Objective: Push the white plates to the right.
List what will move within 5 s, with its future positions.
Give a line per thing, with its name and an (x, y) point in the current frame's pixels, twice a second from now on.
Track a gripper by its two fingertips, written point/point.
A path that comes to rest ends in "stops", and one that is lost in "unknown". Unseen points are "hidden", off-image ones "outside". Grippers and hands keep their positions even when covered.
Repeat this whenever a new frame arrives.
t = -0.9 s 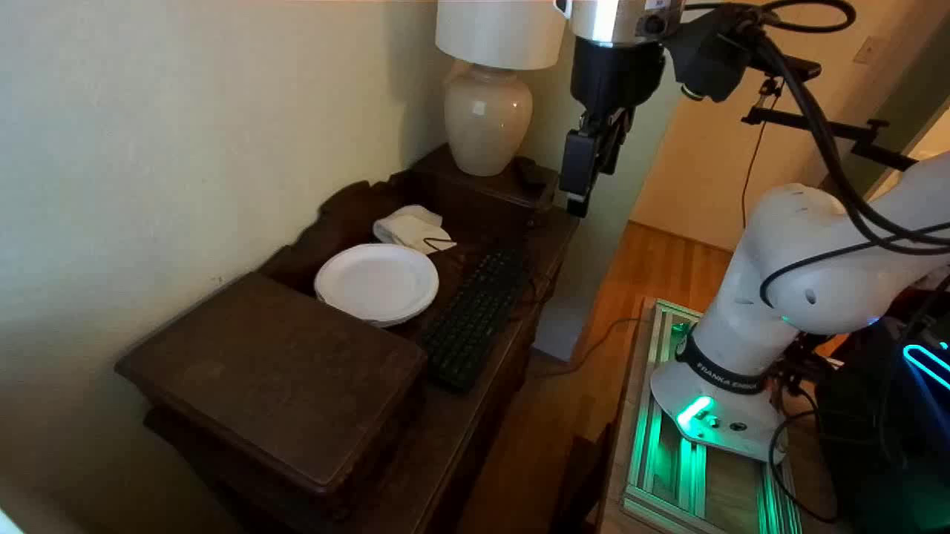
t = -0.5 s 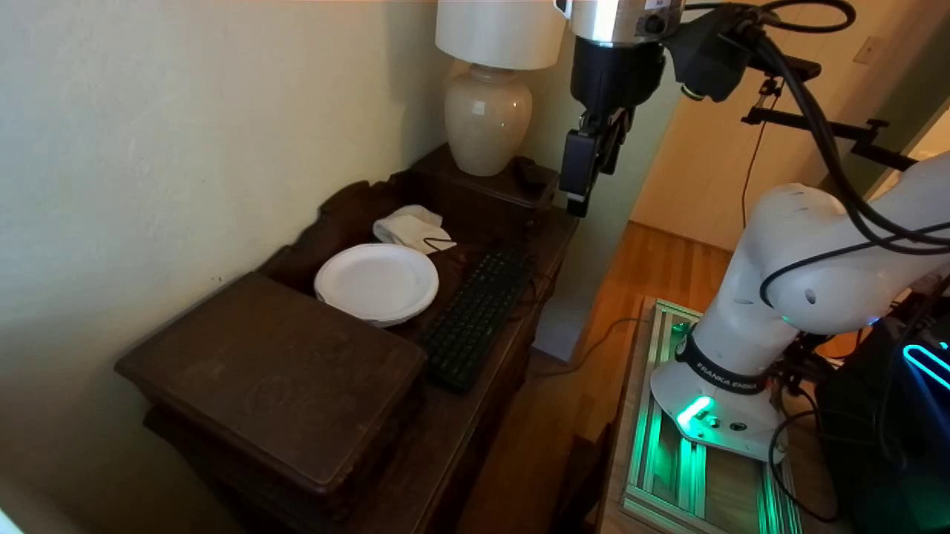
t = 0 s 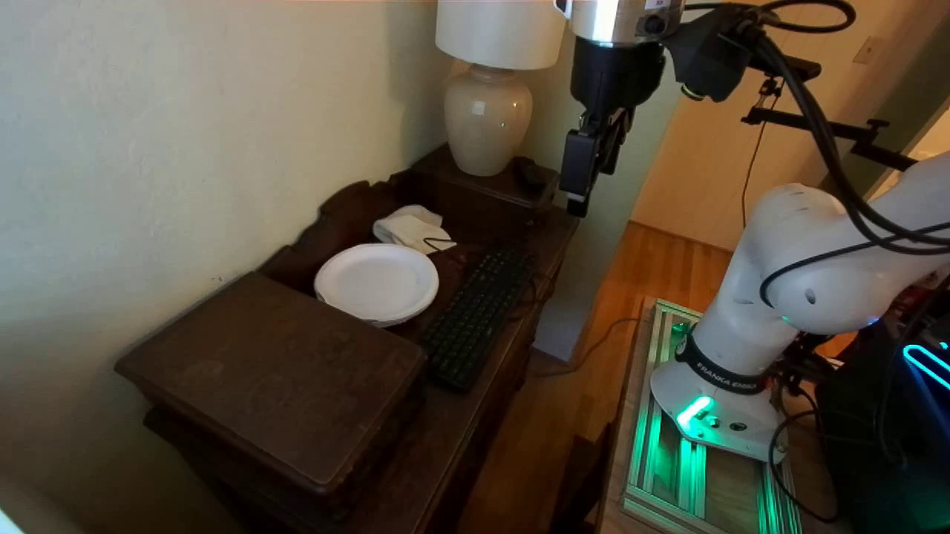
gripper: (603, 170)/(576, 209) (576, 161)/(546, 193) (521, 153)/(499, 177) (494, 173)/(485, 198) (478, 191)/(480, 218) (475, 192)/(478, 218) (458, 193)/(465, 217) (427, 215)/(436, 237) (405, 246)/(409, 260) (402, 266)/(402, 267) (417, 267)/(417, 267)

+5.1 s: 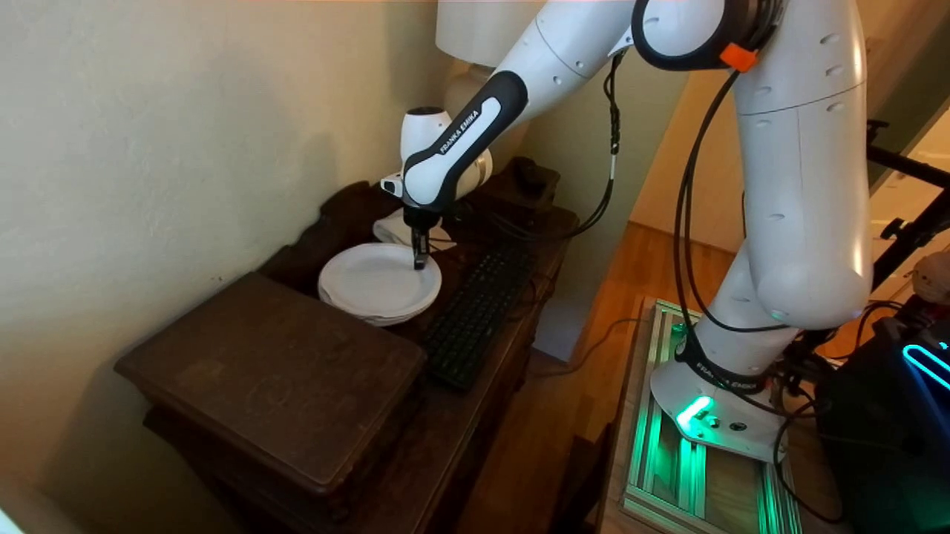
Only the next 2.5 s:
gripper: (419, 266)/(419, 267) (427, 261)/(427, 262) (421, 258)/(421, 259) (415, 231)/(413, 244) (446, 180)/(425, 200) (469, 163)/(439, 179)

